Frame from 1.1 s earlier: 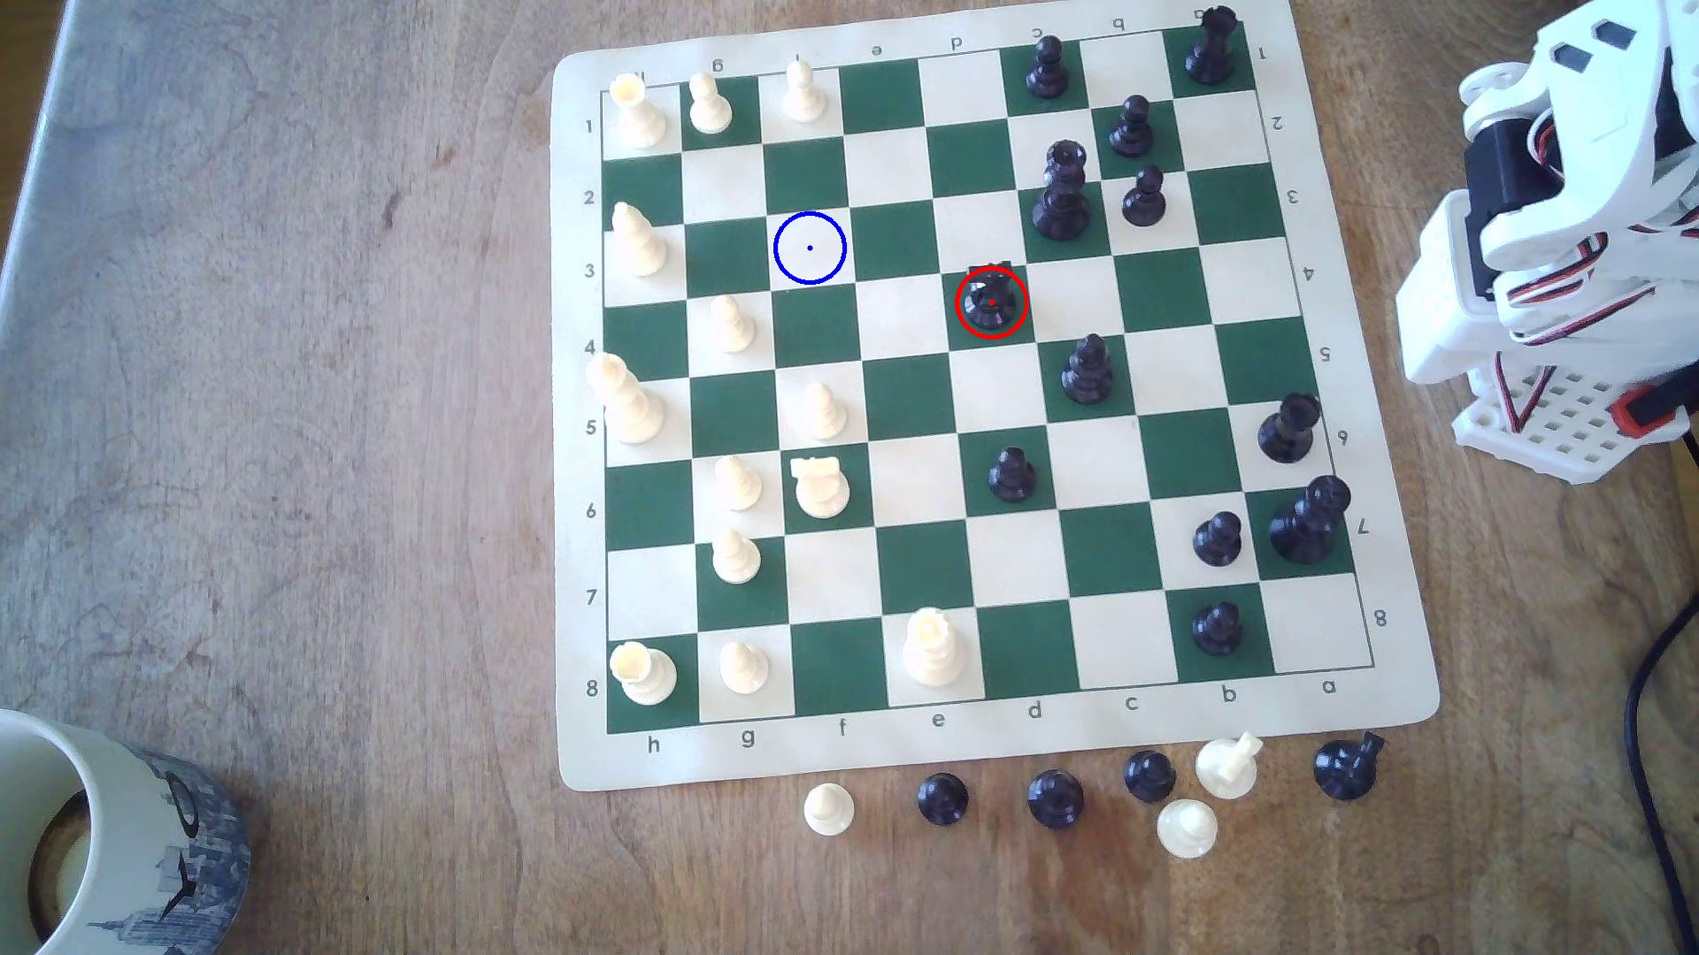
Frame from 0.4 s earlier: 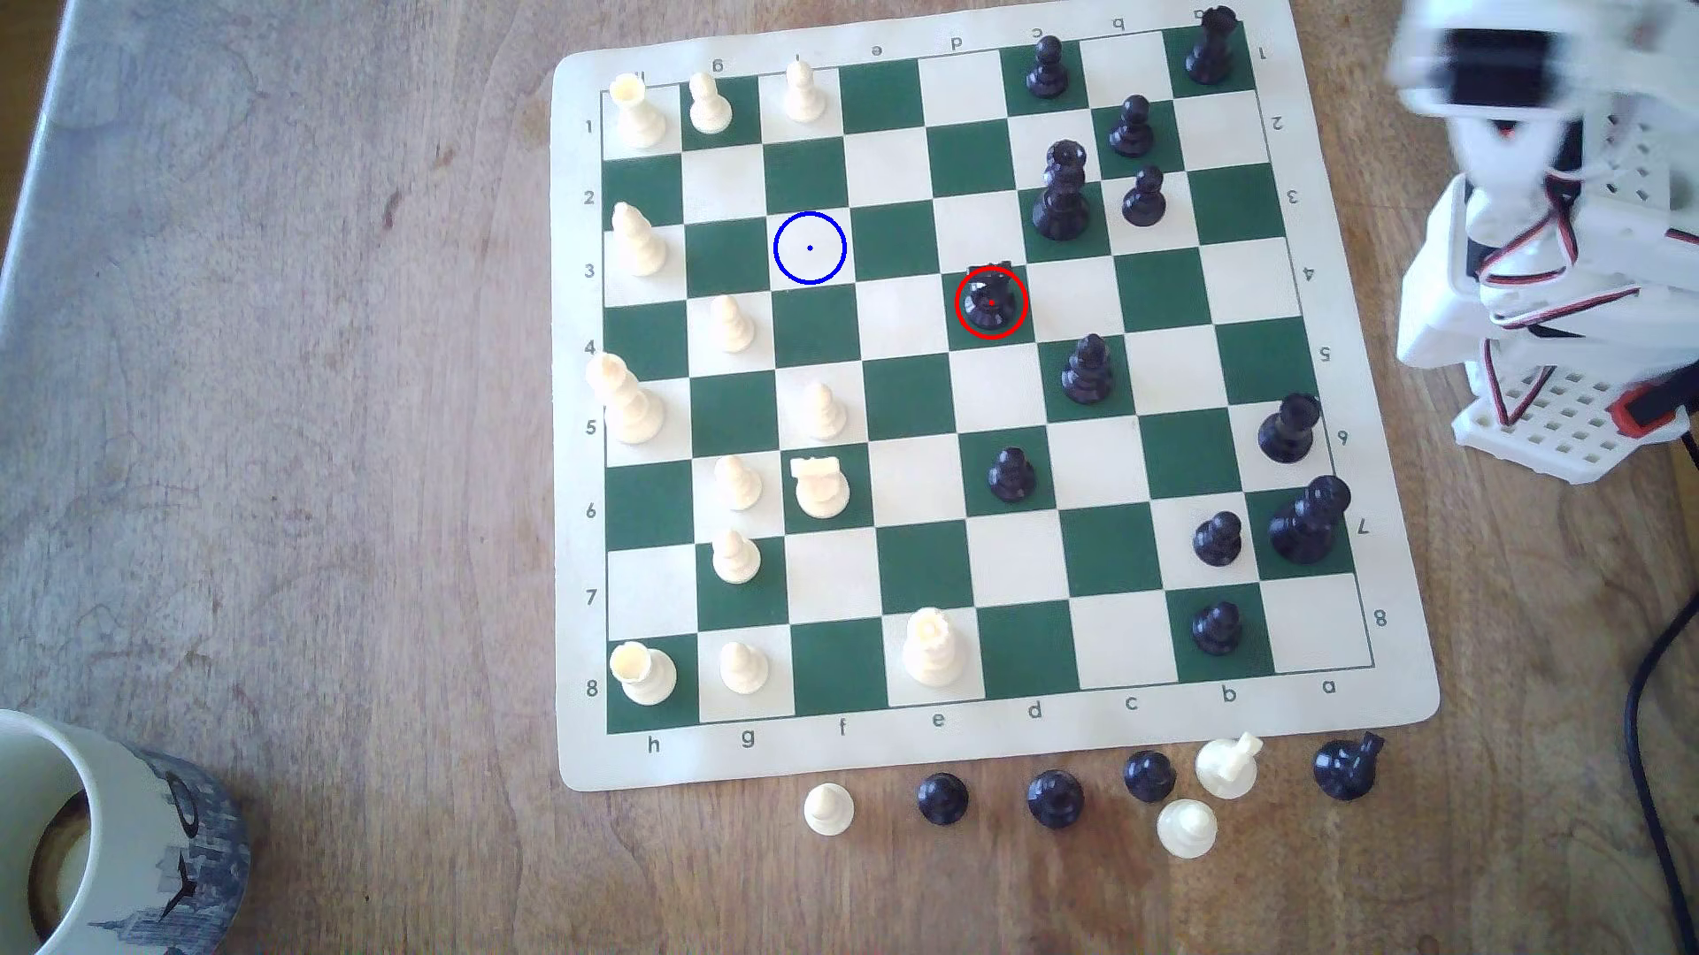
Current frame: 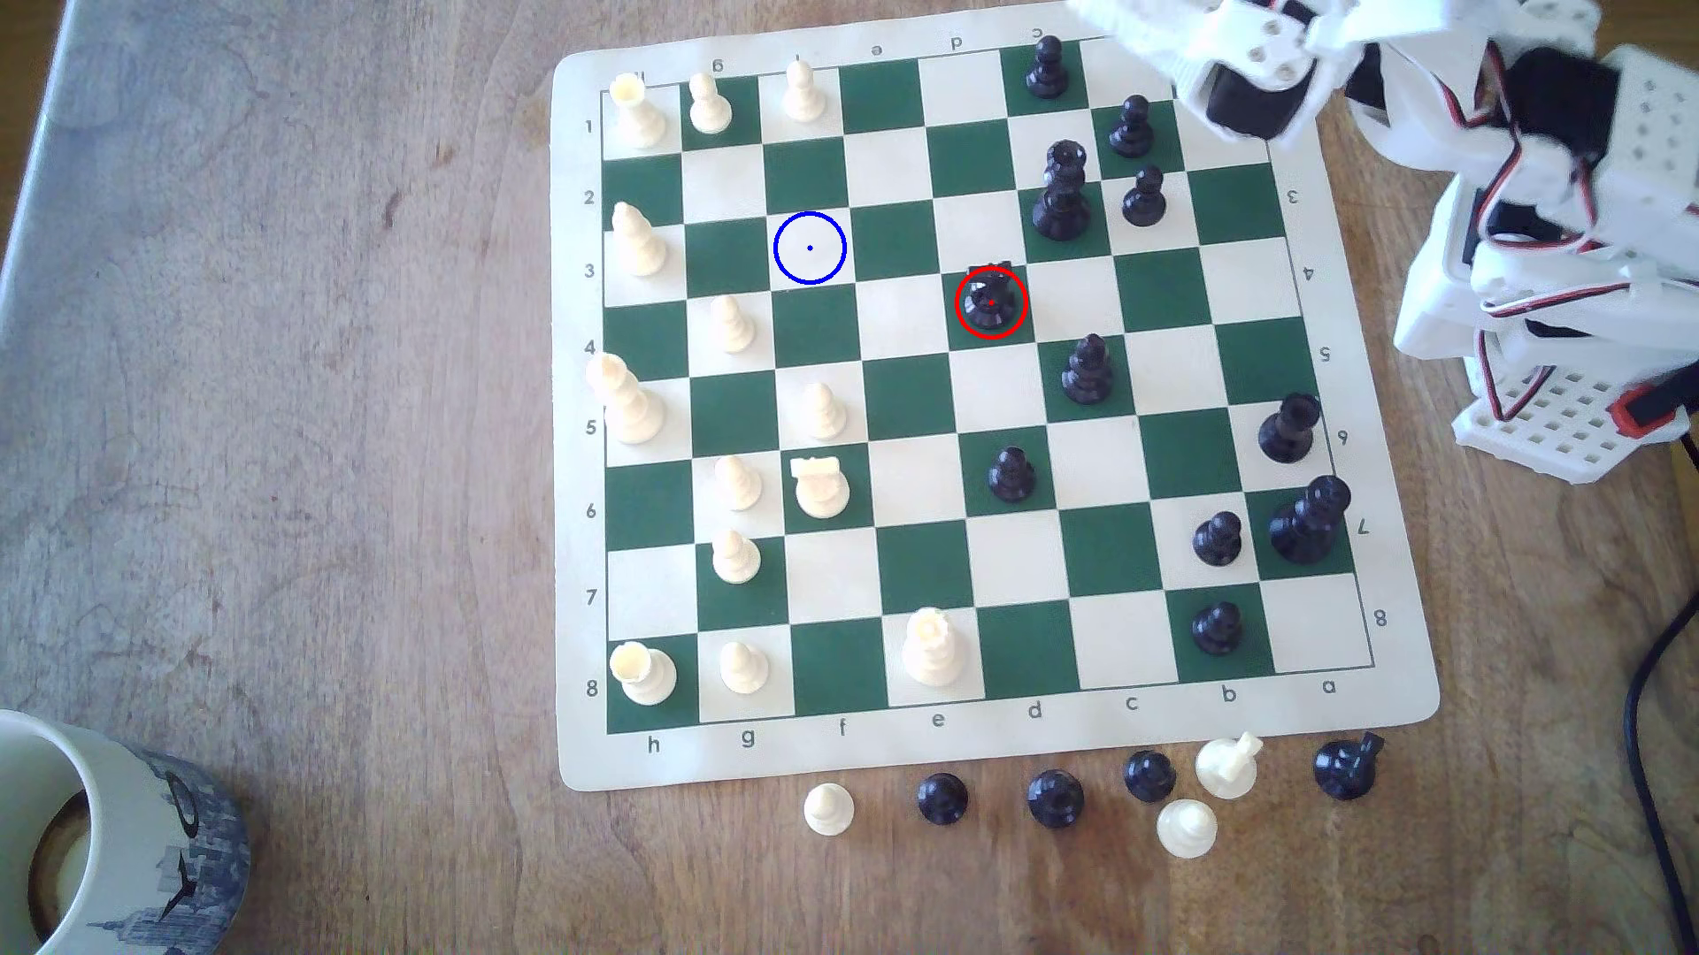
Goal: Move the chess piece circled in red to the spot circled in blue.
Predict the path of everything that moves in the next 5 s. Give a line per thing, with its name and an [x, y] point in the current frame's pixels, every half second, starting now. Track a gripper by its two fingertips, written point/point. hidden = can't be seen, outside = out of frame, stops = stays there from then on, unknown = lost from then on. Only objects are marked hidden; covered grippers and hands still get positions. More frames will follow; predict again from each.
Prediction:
black chess knight: [990, 297] [990, 297] [990, 297] [990, 297] [990, 297] [990, 297] [990, 297] [989, 293] [982, 271] [891, 245] [824, 241]
gripper: outside [1047, 115]/[1044, 154] [1018, 211]/[1023, 270] [976, 226]/[985, 271] [972, 244]/[981, 288] [955, 261]/[965, 304] [966, 265]/[976, 304] [979, 279]/[982, 289] [974, 257]/[977, 264] [886, 234]/[887, 241] [814, 225]/[813, 232]

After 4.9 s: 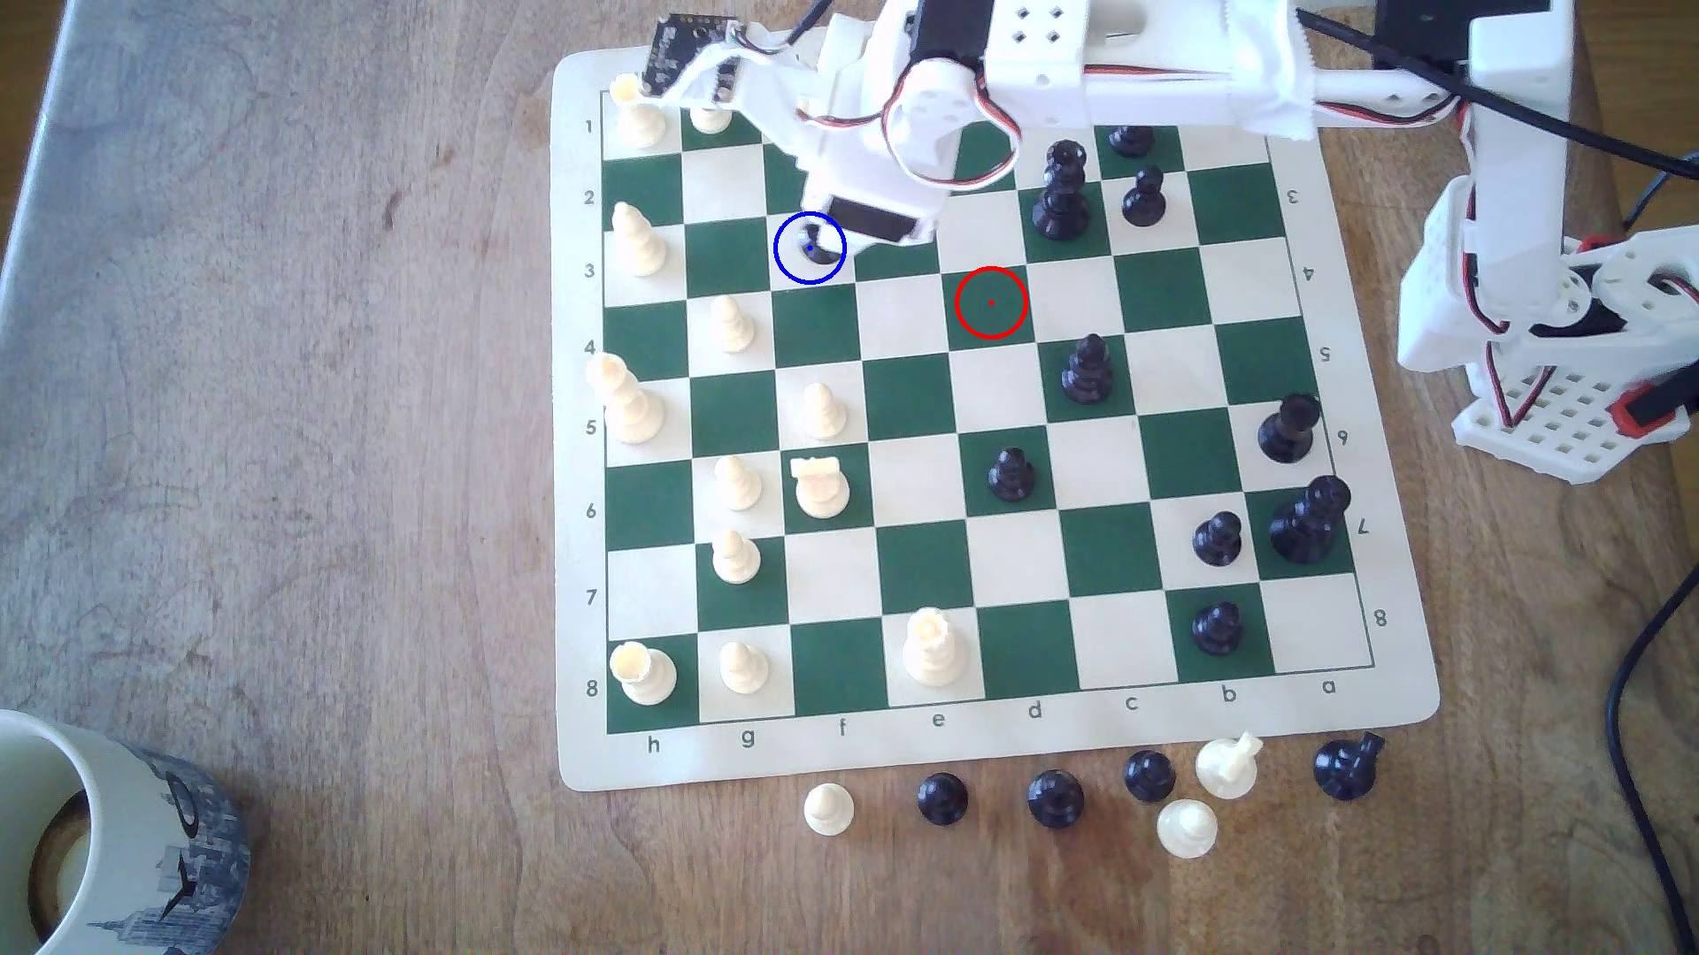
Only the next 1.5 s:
gripper: [824, 223]/[824, 230] [816, 239]/[816, 245] [802, 232]/[801, 238] [829, 233]/[826, 284]

